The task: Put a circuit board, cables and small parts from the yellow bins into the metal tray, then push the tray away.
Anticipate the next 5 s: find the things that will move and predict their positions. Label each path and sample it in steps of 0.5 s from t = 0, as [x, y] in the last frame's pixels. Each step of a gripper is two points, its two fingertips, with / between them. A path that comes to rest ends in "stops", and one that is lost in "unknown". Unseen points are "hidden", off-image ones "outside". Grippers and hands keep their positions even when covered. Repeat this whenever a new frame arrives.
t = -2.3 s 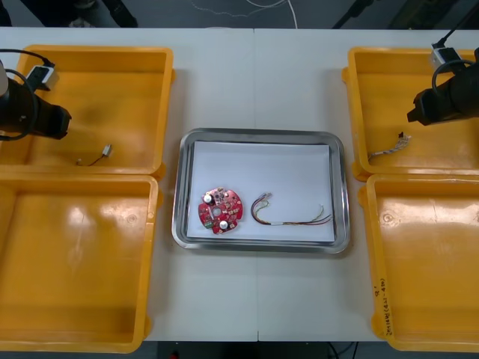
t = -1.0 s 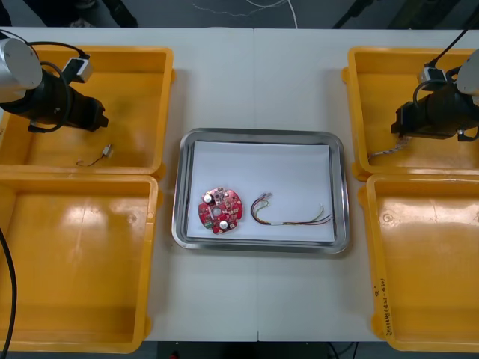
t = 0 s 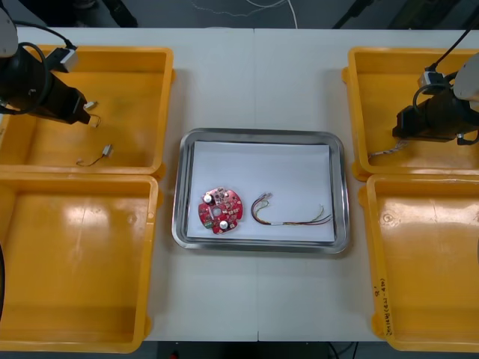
white twisted cable bundle: [391, 148] [394, 148] [394, 147] [401, 141] [412, 133] [416, 129] stops
robot's left gripper: [86, 121]/[66, 116] [77, 118]/[56, 113] [77, 102]/[55, 97] [91, 98]/[70, 93] [96, 98]/[75, 94] [96, 103]/[75, 99] [102, 104]/[82, 101] [103, 104]/[83, 101] [105, 102]/[85, 99] [106, 103]/[86, 100] [105, 106]/[88, 104]
robot's right gripper: [395, 134]/[416, 136] [404, 136]/[407, 137] [406, 130]/[409, 130] [420, 120]/[424, 120] [436, 109]/[439, 109] [445, 99]/[449, 99] [445, 99]/[454, 99] [441, 107]/[466, 107] [438, 101]/[461, 110] [422, 103]/[439, 118] [416, 118]/[431, 134]

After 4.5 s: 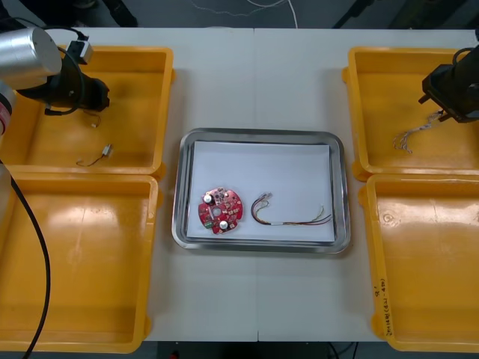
small white component with hooked wire: [91, 111] [92, 111] [95, 108] [99, 106] [110, 107] [122, 108] [161, 133] [201, 158] [218, 169] [220, 171] [221, 171]
white twisted cable bundle: [418, 130] [418, 130] [418, 130] [418, 130] [418, 130] [418, 130] [422, 120] [426, 110] [445, 97] [475, 83] [440, 81]
robot's left gripper: [106, 103]/[86, 100] [105, 106]/[88, 104] [99, 105]/[95, 105] [96, 102]/[91, 101] [95, 91]/[89, 90] [116, 104]/[110, 103] [182, 132]/[176, 132] [208, 156]/[203, 155] [214, 165]/[210, 164] [215, 164]/[210, 163] [222, 165]/[201, 161]
robot's right gripper: [422, 103]/[439, 118] [416, 118]/[431, 134] [412, 120]/[425, 137] [406, 119]/[419, 136] [404, 119]/[415, 136] [404, 121]/[415, 138] [408, 129]/[408, 130] [416, 119]/[416, 120] [444, 101]/[444, 101] [476, 81]/[477, 82] [460, 79]/[461, 79]

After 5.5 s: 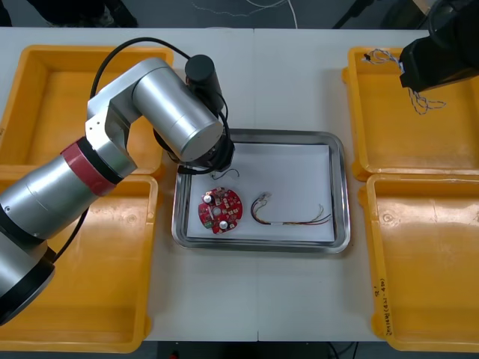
small white component with curved wire: hidden [99, 156] [99, 156] [99, 156] [99, 156] [99, 156] [99, 156] [98, 156] [95, 155] [91, 153] [91, 147]
white twisted cable bundle: [404, 79] [365, 98] [332, 130] [293, 147] [284, 161] [287, 166] [285, 169] stops
robot's left gripper: [219, 160]/[197, 156] [200, 135]/[175, 134] [157, 119]/[131, 118] [120, 117]/[95, 115] [112, 124]/[89, 124] [113, 129]/[91, 127] [117, 145]/[96, 144] [119, 152]/[99, 150] [112, 151]/[107, 150] [107, 155]/[103, 154] [102, 142]/[97, 141]
robot's right gripper: [403, 83]/[404, 83] [368, 94]/[368, 94] [339, 134]/[339, 134] [300, 145]/[300, 145] [291, 159]/[291, 158] [290, 165]/[290, 165] [290, 171]/[290, 170] [288, 177]/[291, 167] [286, 183]/[292, 163] [296, 177]/[303, 157] [314, 160]/[321, 141]

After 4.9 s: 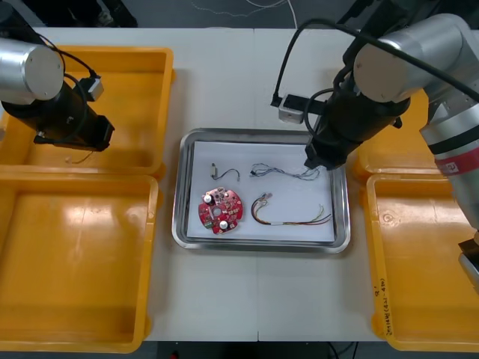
small white component with curved wire: [88, 152] [102, 129] [142, 130] [177, 143] [199, 158] [203, 164] [206, 164] [210, 164] stops
robot's left gripper: [102, 147]/[97, 146] [118, 125]/[113, 124] [158, 124]/[153, 123] [193, 137]/[188, 136] [215, 150]/[210, 149] [219, 158]/[212, 157] [228, 160]/[206, 157] [224, 156]/[202, 154] [196, 138]/[171, 139] [129, 124]/[102, 124] [87, 121]/[57, 123]
robot's right gripper: [308, 164]/[315, 145] [337, 136]/[348, 118] [391, 104]/[407, 91] [455, 114]/[478, 109] [464, 134]/outside [476, 162]/outside [478, 176]/outside [478, 181]/outside [478, 181]/outside [475, 176]/outside [465, 168]/outside

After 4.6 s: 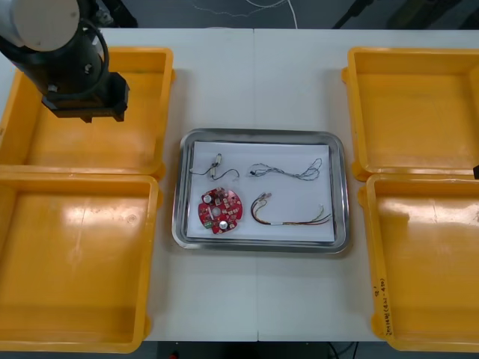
robot's left gripper: [119, 118]/[92, 119] [84, 125]/[54, 127] [66, 143]/[36, 146] [39, 166]/[8, 167] [21, 182]/outside [20, 189]/outside stops
robot's right gripper: [475, 175]/outside [451, 167]/[478, 163] [367, 166]/[388, 152] [314, 197]/[329, 174] [288, 220]/[293, 191] [261, 246]/[263, 217] [258, 256]/[259, 228] [253, 261]/[254, 234] [251, 262]/[250, 236] [254, 257]/[253, 231] [257, 257]/[257, 232]

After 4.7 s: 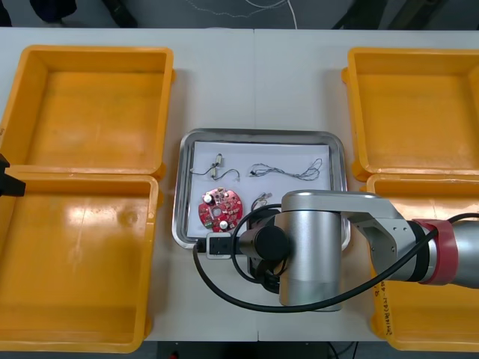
small white component with hooked wire: [222, 172] [222, 172] [222, 172] [222, 172] [222, 172] [221, 169] [215, 162] [214, 155] [219, 148] [224, 140] [225, 132]
small white component with curved wire: [210, 164] [210, 164] [210, 164] [210, 164] [212, 163] [210, 159] [204, 152] [202, 146] [207, 139] [212, 131] [214, 123]
white twisted cable bundle: [286, 171] [286, 171] [286, 171] [286, 171] [287, 172] [286, 169] [279, 162] [276, 155] [281, 147] [285, 140] [287, 131]
metal tray lined with white paper: [261, 191] [261, 191] [261, 191] [261, 191] [261, 190] [258, 187] [252, 180] [251, 173] [255, 164] [260, 156] [261, 146]
round red circuit board: [220, 210] [220, 210] [220, 210] [220, 210] [221, 209] [218, 205] [211, 197] [209, 190] [215, 182] [220, 174] [222, 165]
multicoloured wire harness: [286, 214] [286, 214] [286, 214] [286, 214] [286, 214] [283, 211] [276, 204] [274, 196] [279, 188] [283, 180] [285, 172]
robot's right gripper: [256, 256]/[255, 231] [258, 257]/[258, 232] [262, 255]/[263, 231] [258, 263]/[259, 238] [256, 253]/[257, 246] [253, 244]/[254, 238] [240, 237]/[241, 230] [243, 228]/[243, 222] [251, 219]/[251, 213] [256, 208]/[256, 203] [255, 199]/[255, 193]

